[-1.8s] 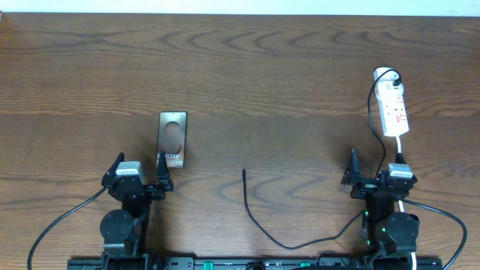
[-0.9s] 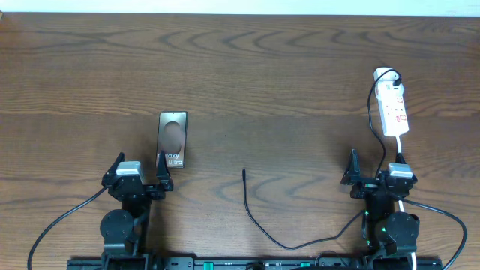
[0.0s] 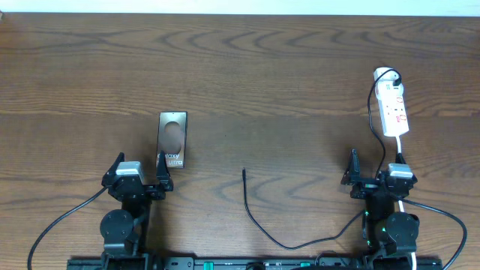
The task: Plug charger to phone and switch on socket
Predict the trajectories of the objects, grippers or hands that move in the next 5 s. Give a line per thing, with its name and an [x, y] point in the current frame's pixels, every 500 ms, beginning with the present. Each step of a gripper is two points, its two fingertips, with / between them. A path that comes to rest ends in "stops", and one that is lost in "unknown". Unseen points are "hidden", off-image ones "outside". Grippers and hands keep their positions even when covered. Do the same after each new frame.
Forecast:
robot's left gripper: [125, 154]/[163, 154] [125, 154]/[163, 154] [125, 154]/[163, 154] [125, 154]/[163, 154] [123, 153]/[161, 152] [117, 124]/[157, 123] [121, 96]/[160, 94] [140, 101]/[156, 101] [129, 104]/[169, 102] [136, 122]/[174, 120] [143, 132]/[178, 130]

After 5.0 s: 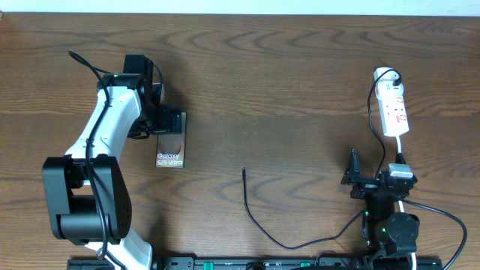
robot's left gripper: [143, 132]/[178, 130] [148, 131]/[183, 131] [149, 127]/[184, 128] [151, 132]/[185, 132] [152, 135]/[186, 136] [153, 141]/[187, 141] [154, 141]/[187, 140] [155, 142]/[188, 142] stops

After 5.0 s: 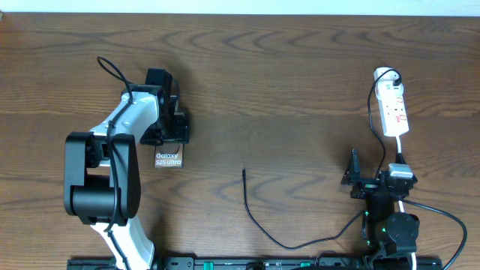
Galaxy smartphone: [170, 140] [170, 140] [170, 140] [170, 140] [170, 140] [170, 140] [170, 140] [170, 140] [170, 136] [185, 129] [216, 120]
robot's left gripper: [158, 141]/[185, 141] [159, 141]/[184, 141] [158, 141]/[185, 141] [158, 141]/[185, 141] [158, 141]/[185, 141] [159, 141]/[184, 141] [159, 141]/[184, 141] [159, 141]/[184, 141] [158, 136]/[183, 136] [172, 134]/[196, 132] [217, 121]/[231, 111]

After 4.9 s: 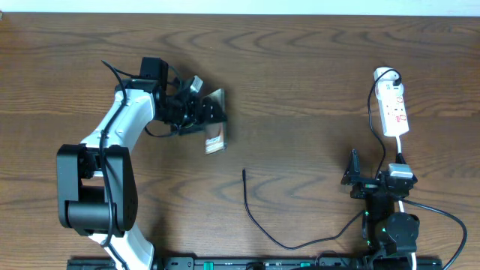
Galaxy smartphone: [215, 121] [221, 113] [227, 105] [233, 97] stops
robot's left gripper: [211, 125]/[227, 117] [229, 111]/[235, 91] [232, 112]/[235, 84] [232, 110]/[235, 82] stops

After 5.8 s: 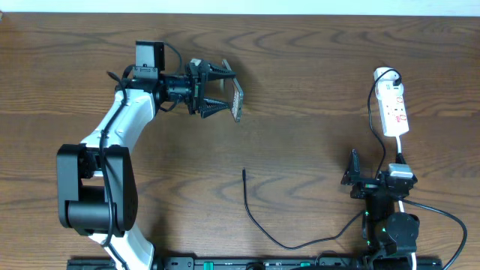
Galaxy smartphone: [233, 91] [228, 83] [225, 69] [222, 63] [232, 65] [253, 74] [272, 82] [275, 81] [277, 81] [281, 84] [286, 86]
robot's left gripper: [231, 101]/[235, 76] [223, 92]/[231, 72] [221, 77]/[228, 56] [220, 73]/[225, 49] [230, 75]/[235, 52] [252, 85]/[260, 62] [270, 94]/[280, 72] [271, 92]/[281, 70] [272, 92]/[281, 70] [276, 96]/[286, 74] [280, 99]/[291, 77]
robot's right gripper: [354, 150]/[396, 154] [354, 150]/[396, 154] [354, 150]/[396, 154] [327, 149]/[362, 142] [296, 108]/[323, 100] [282, 109]/[300, 97] [283, 108]/[303, 98] [268, 106]/[291, 99] [270, 102]/[293, 99] [270, 103]/[293, 98] [274, 100]/[297, 96]

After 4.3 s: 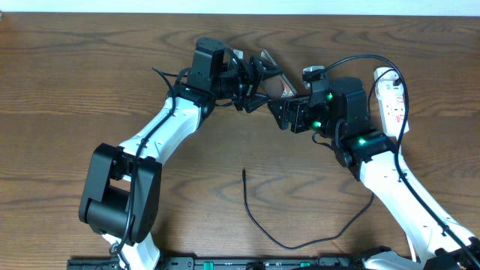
Galaxy smartphone: [278, 82] [286, 86] [286, 87] [286, 87] [287, 87] [288, 88] [289, 88] [300, 86] [301, 75] [281, 64] [261, 66]
robot's left gripper: [273, 94]/[283, 72] [280, 99]/[291, 77] [281, 100]/[292, 77] [282, 100]/[292, 77] [282, 100]/[292, 77] [286, 102]/[297, 80] [285, 102]/[297, 80] [283, 104]/[296, 77] [260, 88]/[269, 63] [256, 66]/[261, 40] [255, 59]/[258, 31]
robot's right gripper: [270, 103]/[293, 98] [273, 101]/[295, 97] [277, 99]/[295, 96] [280, 98]/[293, 96] [281, 99]/[293, 97] [282, 98]/[292, 97] [289, 97]/[289, 97] [293, 96]/[293, 96] [310, 78]/[310, 78] [279, 65]/[279, 66] [262, 73]/[262, 73]

